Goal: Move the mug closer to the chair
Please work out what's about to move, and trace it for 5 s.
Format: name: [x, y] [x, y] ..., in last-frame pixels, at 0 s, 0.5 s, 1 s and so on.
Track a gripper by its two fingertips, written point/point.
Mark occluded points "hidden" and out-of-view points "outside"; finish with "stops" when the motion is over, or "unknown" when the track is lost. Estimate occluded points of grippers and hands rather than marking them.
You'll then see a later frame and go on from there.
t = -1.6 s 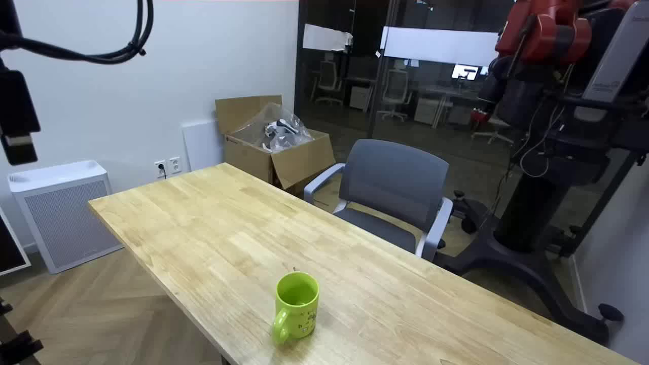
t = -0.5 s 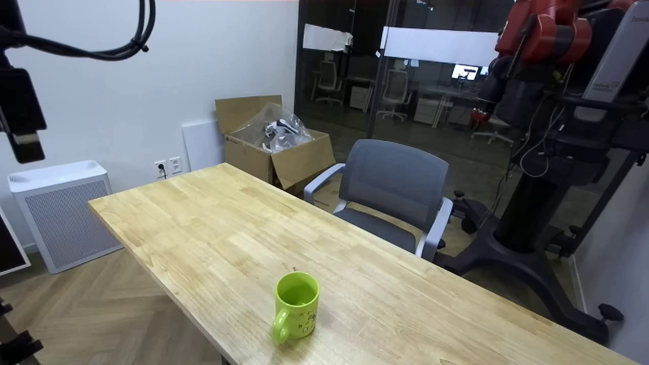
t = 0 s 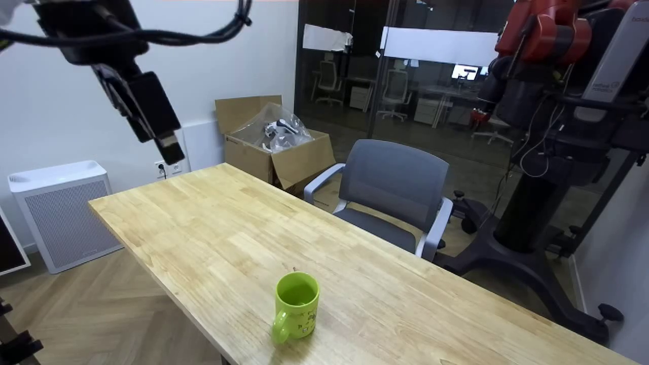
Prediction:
gripper: [175, 156]/[148, 136] [213, 223]/[186, 191] [227, 228]/[200, 195] [299, 251]/[267, 216] [296, 259]/[264, 227] [305, 269]/[270, 241] [303, 270]/[270, 250] [295, 272]/[266, 250] [290, 288]/[262, 263] [288, 306]/[259, 277] [292, 306]/[261, 278]

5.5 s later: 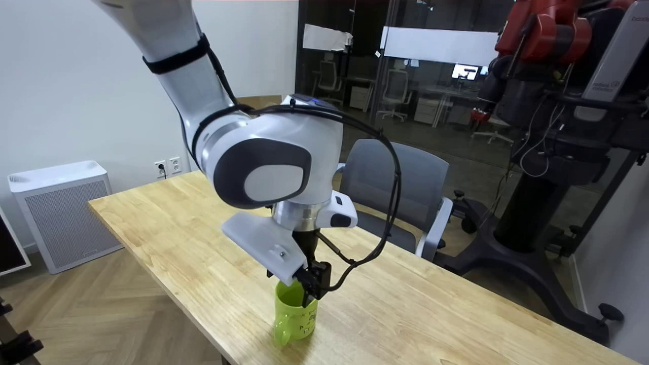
gripper: [306, 303]/[273, 276] [308, 302]/[275, 275] [318, 287]/[286, 263] [308, 278]/[282, 252] [303, 276]/[282, 249] [291, 289]/[275, 257] [291, 296]/[283, 277] [288, 290]/[286, 285] [287, 298]/[282, 287] stops

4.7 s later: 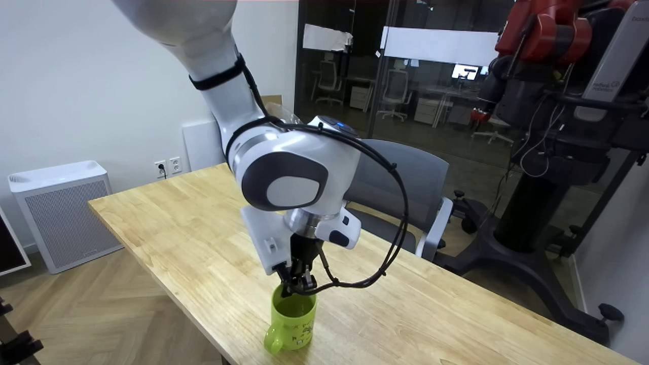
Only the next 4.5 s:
green mug: [292, 318] [293, 318] [305, 320] [339, 306] [360, 291] [366, 273] stops
gripper: [287, 295]/[285, 291] [286, 295]/[284, 291] [298, 297]/[296, 292] [331, 284]/[328, 280] [351, 271]/[347, 267] [357, 255]/[353, 253] [358, 257]/[355, 254] [359, 256]/[355, 253] [369, 252]/[353, 239] [376, 249]/[351, 229]

